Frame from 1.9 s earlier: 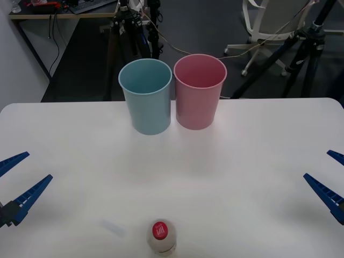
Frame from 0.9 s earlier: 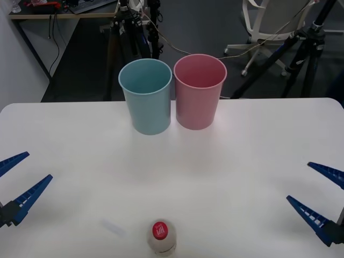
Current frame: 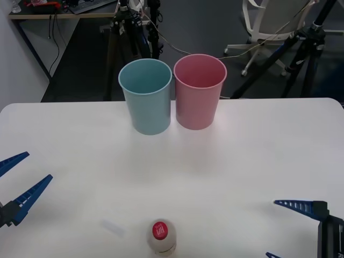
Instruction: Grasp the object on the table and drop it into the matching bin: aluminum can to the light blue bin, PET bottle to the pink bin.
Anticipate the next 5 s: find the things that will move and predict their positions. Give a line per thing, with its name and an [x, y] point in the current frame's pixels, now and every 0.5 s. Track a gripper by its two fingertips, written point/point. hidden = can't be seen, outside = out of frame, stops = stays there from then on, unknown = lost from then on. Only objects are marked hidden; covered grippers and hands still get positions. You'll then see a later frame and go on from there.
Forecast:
PET bottle with red cap: [162, 238] [162, 238] [162, 238] [162, 238] [162, 238] [162, 238] [163, 237] [169, 235] [198, 220] [235, 197] [271, 174]
robot's right gripper: [272, 253]/[279, 205] outside/[230, 212] outside/[199, 217] outside/[176, 218] outside/[163, 220] outside/[157, 215] [151, 244]/[154, 229] [157, 240]/[159, 231] [185, 223]/[188, 215] [232, 192]/[236, 186] [262, 170]/[268, 165]

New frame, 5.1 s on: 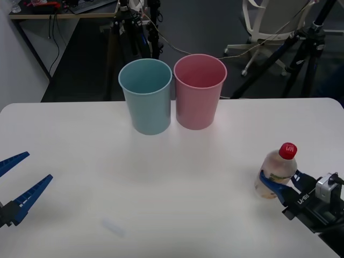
PET bottle with red cap: [276, 171] [293, 144] [303, 108] [300, 67] [264, 38] [242, 28] [221, 20] [206, 28] [203, 29] [203, 86] [194, 98]
robot's right gripper: [265, 168]/[271, 164] [283, 145]/[289, 140] [292, 107]/[298, 102] [285, 70]/[290, 66] [252, 38]/[258, 35] [230, 21]/[235, 19] [212, 19]/[218, 17] [197, 25]/[202, 23] [192, 28]/[204, 24] [184, 31]/[212, 21] [183, 30]/[211, 19]

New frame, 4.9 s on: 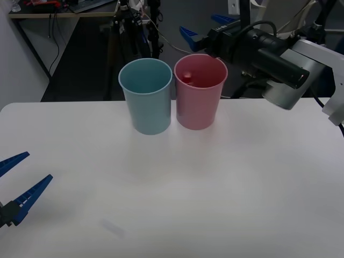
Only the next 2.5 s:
robot's right gripper: [183, 30]/[211, 20] [198, 32]/[227, 20] [224, 44]/[254, 30] [247, 62]/[274, 51] [267, 93]/[291, 83] [269, 135]/[293, 120]

